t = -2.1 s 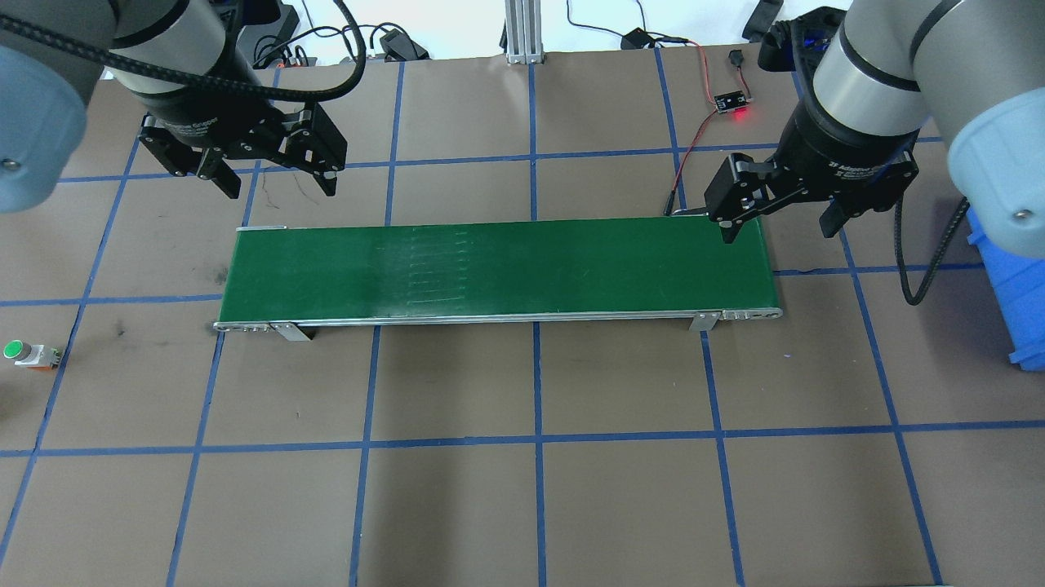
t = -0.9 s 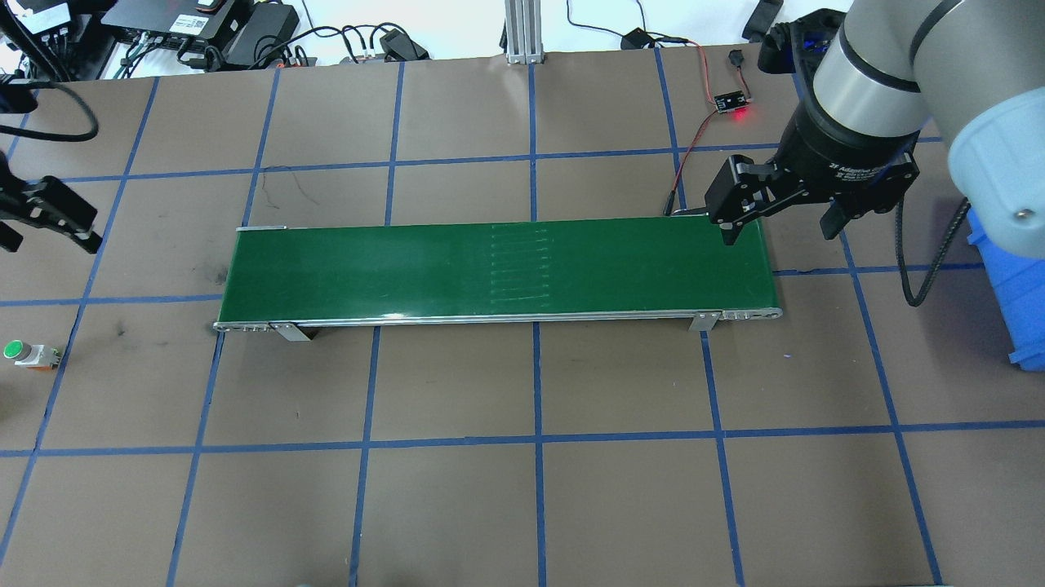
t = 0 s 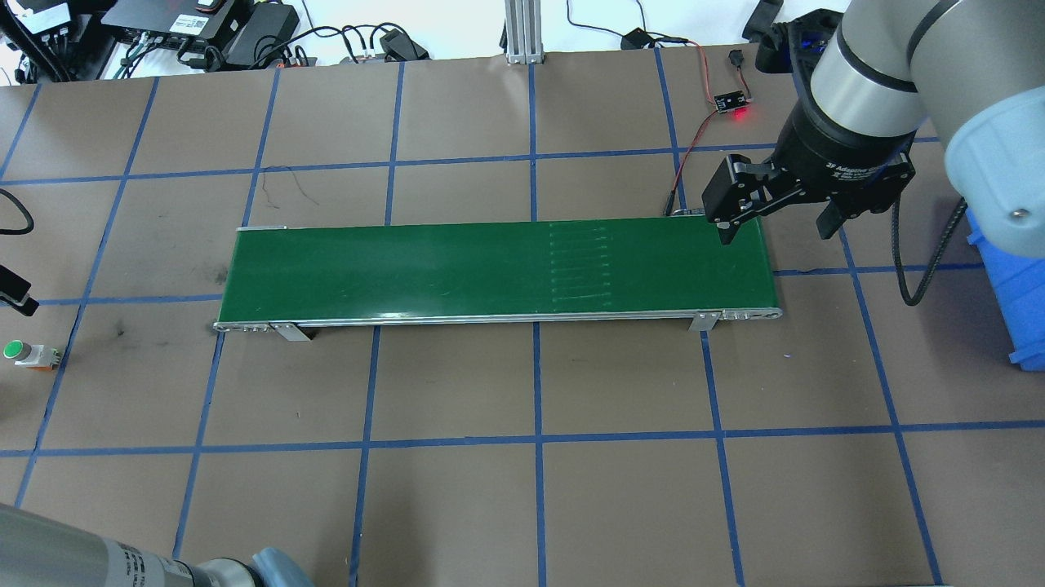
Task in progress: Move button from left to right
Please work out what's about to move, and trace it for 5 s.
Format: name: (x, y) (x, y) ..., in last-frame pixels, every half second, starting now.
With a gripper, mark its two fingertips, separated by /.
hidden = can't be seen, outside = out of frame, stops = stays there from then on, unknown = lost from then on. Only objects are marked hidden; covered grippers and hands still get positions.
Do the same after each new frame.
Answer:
green-capped push button: (33, 354) (33, 354) (33, 354) (33, 354) (33, 354) (32, 354) (29, 353) (62, 307) (141, 273) (221, 260) (240, 256)
robot's left gripper: outside/(28, 312) outside/(25, 335) outside/(37, 342) (9, 357)/(61, 361) (14, 360)/(65, 364) (47, 365)/(47, 365) (42, 365)/(42, 365) (66, 315)/(66, 315) (176, 272)/(176, 272) (235, 269)/(235, 269) (250, 266)/(250, 266)

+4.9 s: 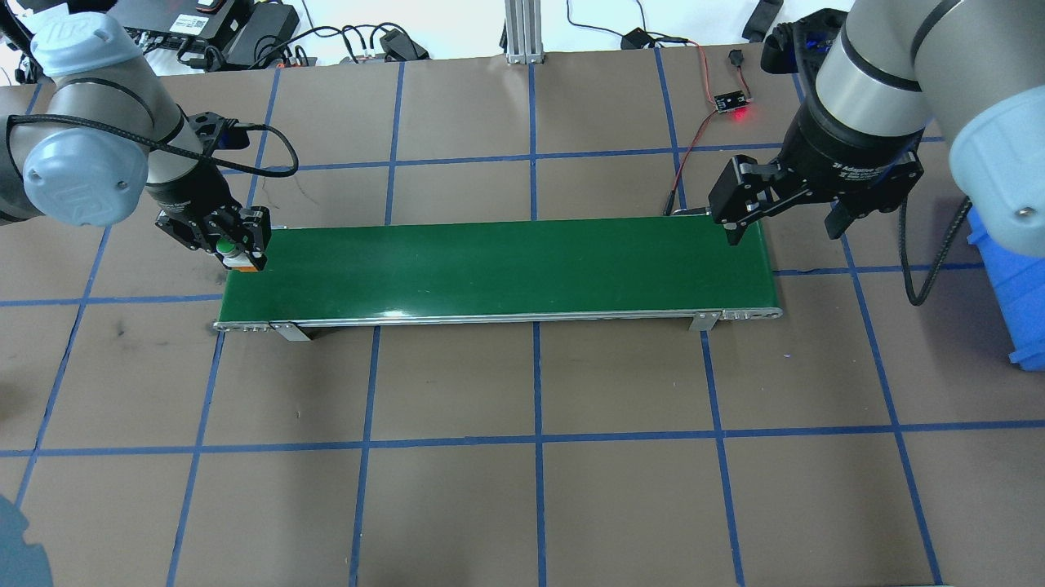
green-capped push button: (238, 256) (245, 258) (254, 259) (281, 258) (315, 257) (353, 256) (389, 254) (426, 254) (460, 253) (493, 252) (538, 251)
robot's left gripper: (248, 264)/(248, 264) (255, 265)/(255, 265) (231, 260)/(286, 265) (226, 260)/(284, 264) (205, 253)/(274, 254) (216, 242)/(287, 247) (242, 238)/(311, 246) (245, 235)/(314, 243) (247, 238)/(315, 246) (248, 234)/(316, 243) (263, 233)/(330, 240)
robot's right gripper: (733, 238)/(827, 232) (742, 239)/(838, 231) (745, 238)/(840, 227) (745, 234)/(840, 224) (732, 202)/(821, 194) (697, 188)/(773, 190) (683, 202)/(752, 205) (669, 211)/(736, 219) (648, 197)/(712, 213) (644, 189)/(707, 212) (613, 185)/(675, 205)

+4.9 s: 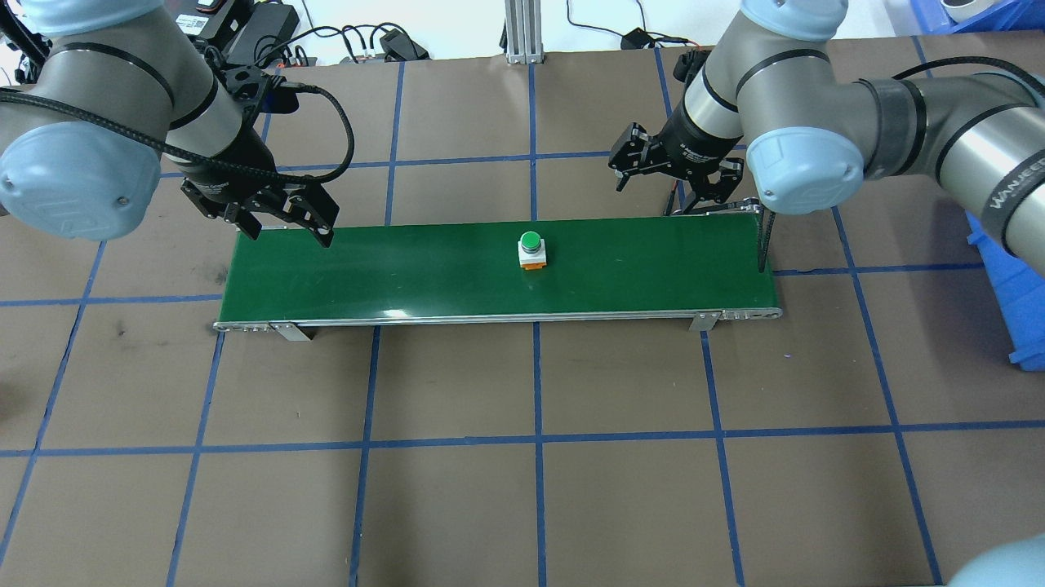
green-capped push button: (532, 251) (559, 249) (599, 248) (637, 248) (679, 234) (774, 194) hidden hidden hidden hidden hidden
robot's left gripper: (260, 234)/(327, 241) (281, 232)/(347, 238) (287, 234)/(352, 239) (289, 235)/(353, 240) (288, 231)/(353, 236) (288, 232)/(352, 237) (288, 232)/(353, 238) (294, 230)/(363, 241) (270, 237)/(346, 245) (256, 246)/(335, 252) (257, 242)/(335, 247)
robot's right gripper: (621, 186)/(683, 208) (592, 189)/(654, 207) (575, 208)/(635, 223) (617, 255)/(636, 256) (668, 258)/(668, 258) (750, 204)/(750, 204) (957, 180)/(957, 180) outside outside outside outside

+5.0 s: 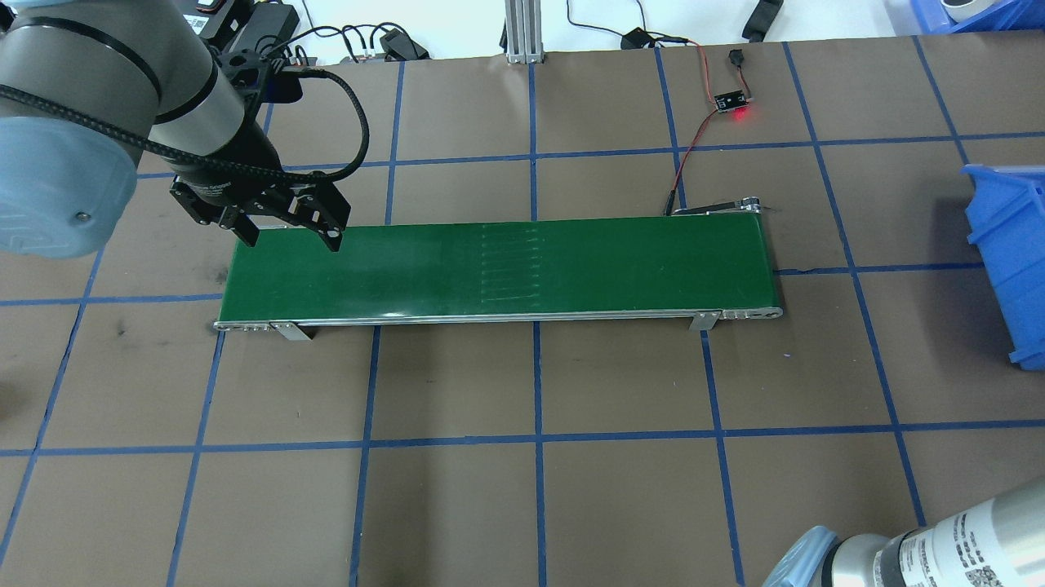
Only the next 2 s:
robot's right gripper: outside outside (1043, 176)/outside (816, 161)/(908, 148) (704, 178)/(794, 169)

